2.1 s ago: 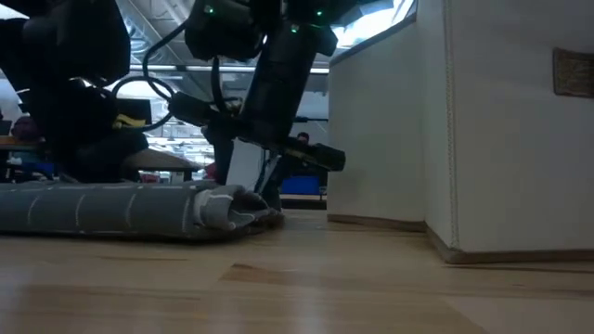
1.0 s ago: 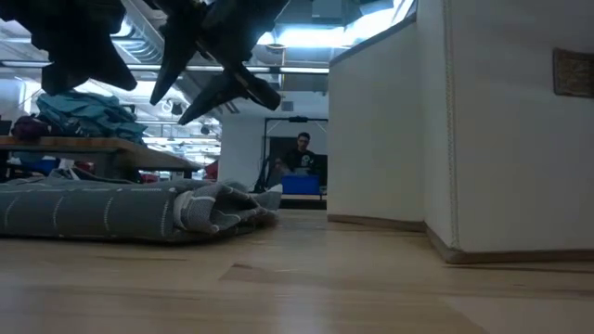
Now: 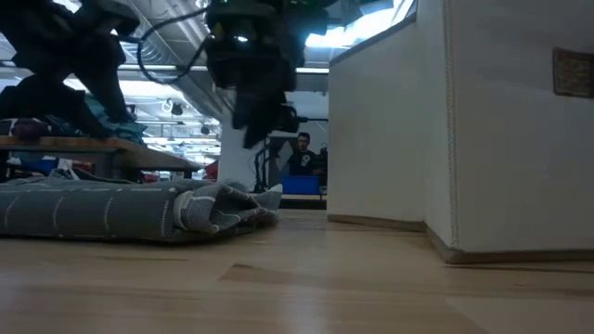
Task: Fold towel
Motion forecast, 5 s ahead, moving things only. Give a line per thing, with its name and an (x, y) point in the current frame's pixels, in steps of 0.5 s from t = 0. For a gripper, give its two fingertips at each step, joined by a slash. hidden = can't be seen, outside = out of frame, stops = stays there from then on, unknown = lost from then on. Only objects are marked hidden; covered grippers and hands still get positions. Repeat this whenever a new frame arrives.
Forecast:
robot's left gripper: (110, 139)/(128, 124) (99, 147)/(119, 133) (91, 119)/(101, 98) (35, 53)/(27, 17) (23, 144)/(21, 122) (11, 189)/(18, 179) outside outside outside outside outside
robot's right gripper: (235, 135)/(244, 153) (237, 138)/(244, 154) (208, 83)/(221, 107) (257, 46)/(276, 67) (252, 38)/(286, 61) (205, 100)/(245, 124) (201, 117)/(246, 144) (181, 85)/(218, 113) (160, 95)/(179, 107) (157, 192)/(170, 183) (166, 216)/(179, 201)

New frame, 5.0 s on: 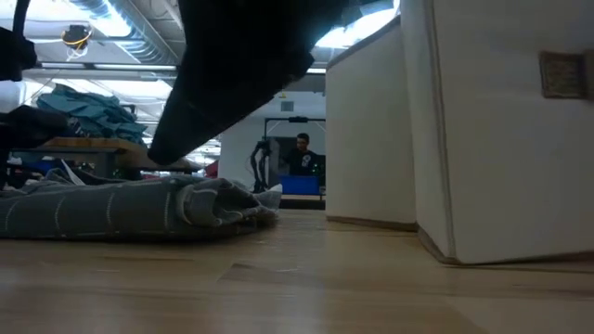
gray checked towel: (132, 209) (133, 210) (133, 210) (134, 210) (134, 210) (134, 213) (130, 215) (113, 186) (94, 127) (100, 122) (88, 123)
robot's right gripper: (166, 216)/(179, 201) (175, 255)/(184, 236) (228, 273)/(228, 251) (134, 38)/(158, 45) (80, 174)/(113, 169) (162, 234)/(183, 221) (155, 286)/(181, 263) (130, 250)/(138, 250) outside outside outside

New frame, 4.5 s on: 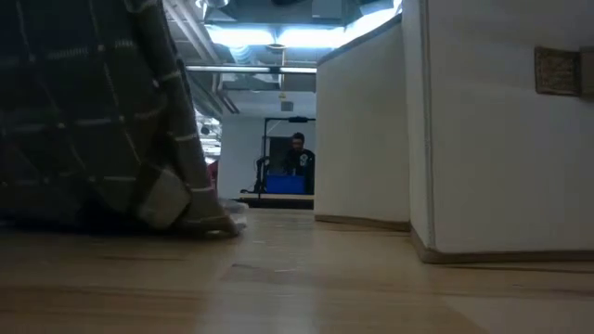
gray checked towel: (100, 122) (88, 123) (75, 124) (65, 140) (57, 165) (48, 190) (95, 141) (97, 184) (100, 201) (101, 197) (101, 193)
robot's left gripper: outside outside outside outside outside outside outside outside (2, 191)/outside (41, 204)/(46, 199) (108, 150)/(116, 139)
robot's right gripper: outside outside (156, 47)/(160, 51) outside outside outside (163, 8)/(167, 12) (172, 125)/(176, 128) (194, 191)/(202, 195) (199, 196)/(250, 215) (190, 170)/(230, 189)

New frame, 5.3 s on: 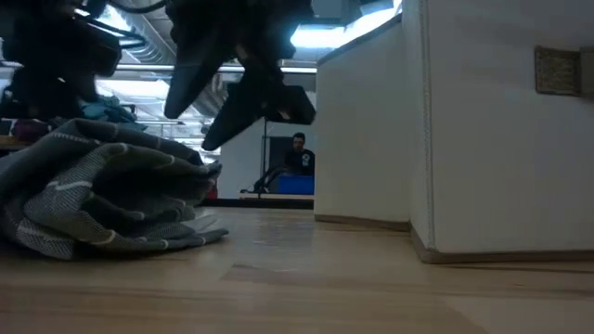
gray checked towel: (100, 191) (100, 191) (105, 195) (97, 197) (60, 193) (43, 193) (43, 193) (43, 193) (63, 196) (72, 195) (74, 192)
robot's left gripper: (85, 124)/(94, 106) outside (7, 175)/(48, 144) (92, 211)/(121, 190) outside (0, 129)/(9, 116) outside outside (21, 207)/(46, 206) (80, 181)/(98, 176) (61, 155)/(77, 151)
robot's right gripper: (174, 133)/(207, 160) (236, 141)/(252, 168) (230, 159)/(244, 179) (220, 199)/(238, 218) (154, 160)/(183, 196) (88, 112)/(115, 145) (99, 148)/(123, 178) (93, 146)/(119, 177) (97, 171)/(130, 201) (71, 162)/(111, 197) (77, 135)/(113, 171)

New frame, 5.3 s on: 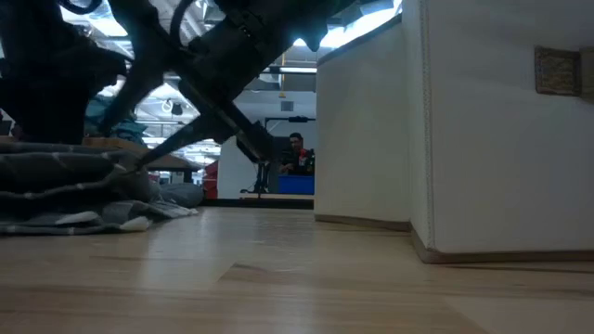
gray checked towel: (76, 191) (80, 192) (82, 192) (82, 192) (81, 192) (82, 198) (87, 201) (92, 199) (98, 169) (112, 151) (140, 150)
robot's left gripper: (60, 156)/(77, 153) (18, 157)/(35, 157) (35, 164)/(55, 159) (35, 188)/(59, 186) (50, 203)/(73, 199) (65, 204)/(89, 197) (79, 222)/(100, 216) (98, 204)/(100, 204) (126, 149)/(126, 149) (143, 131)/(143, 131) (162, 123)/(162, 123)
robot's right gripper: (106, 141)/(138, 172) (156, 113)/(184, 139) (158, 142)/(188, 166) (150, 154)/(180, 178) (137, 144)/(166, 169) (118, 202)/(152, 228) (96, 216)/(128, 244) (102, 222)/(105, 225) (124, 161)/(126, 164) (145, 139)/(145, 139) (170, 135)/(171, 136)

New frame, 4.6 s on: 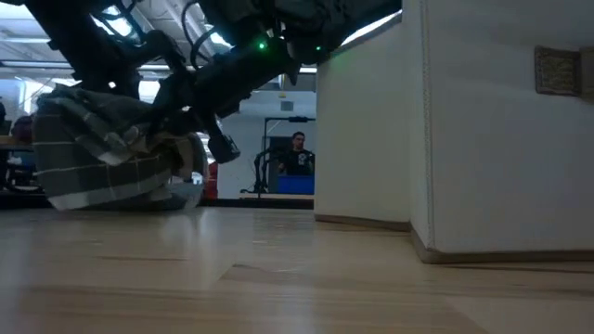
gray checked towel: (113, 148) (146, 150) (171, 154) (153, 161) (131, 165) (120, 173) (116, 177) (115, 177) (113, 180) (110, 186) (119, 186)
robot's left gripper: (145, 130)/(145, 130) (168, 118)/(168, 118) (157, 127)/(157, 127) (144, 141)/(144, 141) (128, 146)/(128, 146) (120, 154)/(121, 155) (110, 158)/(124, 160) (131, 131)/(145, 130) (93, 169)/(107, 170) (82, 191)/(98, 191) (86, 196)/(102, 189)
robot's right gripper: (147, 136)/(147, 137) (175, 127)/(175, 128) (193, 129)/(193, 129) (175, 136)/(175, 137) (165, 135)/(172, 150) (146, 131)/(157, 155) (127, 104)/(135, 130) (138, 81)/(143, 106) (156, 46)/(158, 70) (160, 4)/(164, 28) outside/(164, 18)

